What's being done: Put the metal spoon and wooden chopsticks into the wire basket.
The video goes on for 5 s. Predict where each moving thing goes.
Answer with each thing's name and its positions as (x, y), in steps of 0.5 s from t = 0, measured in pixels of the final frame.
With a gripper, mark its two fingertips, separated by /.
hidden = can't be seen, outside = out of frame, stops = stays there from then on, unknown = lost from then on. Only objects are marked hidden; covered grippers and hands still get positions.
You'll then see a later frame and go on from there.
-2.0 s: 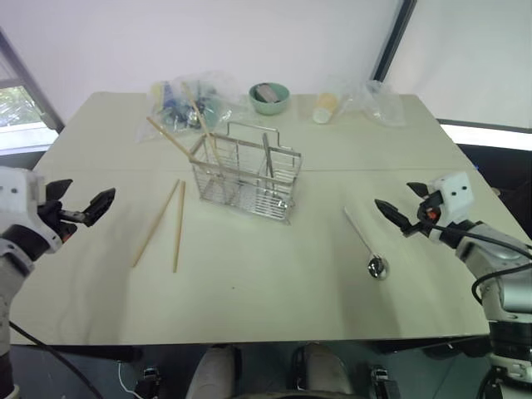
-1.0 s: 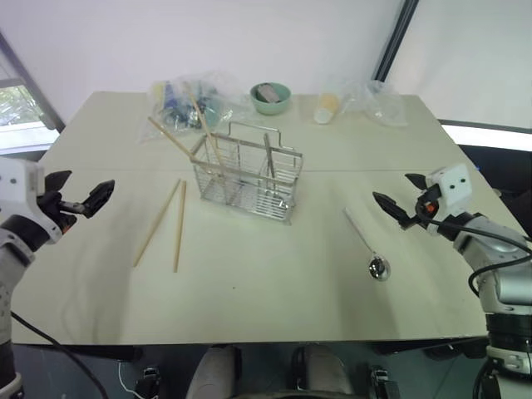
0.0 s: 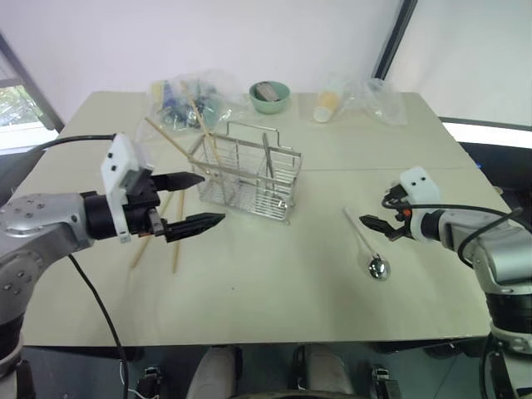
metal spoon: (367, 247) (367, 247) (364, 245) (349, 166) (284, 112) (257, 166) (259, 167) (263, 168) (272, 167) stops
wooden chopstick: (156, 223) (156, 223) (152, 224) (150, 225) (146, 227) (145, 227) (145, 227) (150, 225) (156, 223) stops
left gripper: (225, 215)/(205, 179) (234, 217)/(214, 179) (235, 214)/(216, 177) (226, 196)/(205, 161) (214, 170)/(189, 138) (210, 160)/(183, 129) (174, 121)/(136, 98) (131, 163)/(123, 164) (161, 207)/(153, 207) (182, 210)/(173, 210) (165, 204)/(162, 204)
right gripper: (359, 218)/(384, 197) (348, 241)/(371, 229) (354, 241)/(362, 237) (343, 164)/(347, 163) (278, 113)/(283, 112) (253, 115)/(274, 112) (305, 81)/(336, 67) (325, 216)/(337, 177) (320, 212)/(338, 180) (320, 202)/(342, 175) (323, 212)/(345, 184)

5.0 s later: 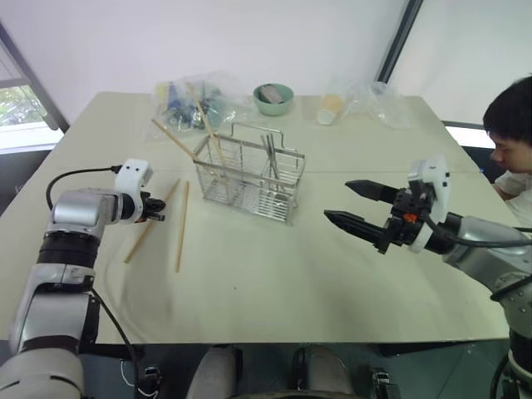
wooden chopstick: (153, 220) (116, 142) (165, 81) (189, 85) (196, 150) stops
wooden chopstick: (182, 226) (180, 226) (183, 225) (185, 224) (185, 224) (185, 224) (185, 224) (185, 224) (185, 224) (177, 222) (89, 147)
left gripper: (165, 204)/(162, 204) (117, 128)/(113, 127) (158, 43)/(153, 43) (184, 12)/(173, 16) (201, 12)/(174, 26) (91, 0)/(62, 0) (173, 162)/(164, 156) (197, 190)/(187, 184) (194, 198)/(185, 195) (179, 195)/(174, 195) (80, 116)/(75, 115)
right gripper: (323, 212)/(345, 184) (328, 212)/(348, 183) (328, 208)/(350, 180) (329, 206)/(352, 179) (332, 203)/(357, 178) (334, 201)/(358, 177) (324, 204)/(347, 180) (324, 209)/(348, 185) (325, 209)/(349, 186) (322, 208)/(346, 183) (320, 201)/(343, 174)

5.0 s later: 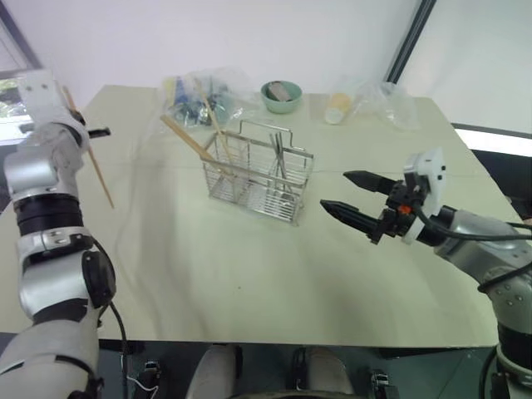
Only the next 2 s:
wooden chopstick: (196, 150) (196, 150) (196, 150) (191, 151) (184, 152)
wooden chopstick: (89, 147) (116, 24) (205, 50) (219, 99) (224, 135)
left gripper: (80, 116)/(75, 115) (90, 0)/(83, 0) (199, 6)/(194, 7) (183, 53)/(162, 37) (144, 91)/(103, 54)
right gripper: (320, 201)/(343, 174) (322, 191)/(344, 162) (324, 194)/(347, 165) (330, 189)/(352, 157) (336, 187)/(356, 150)

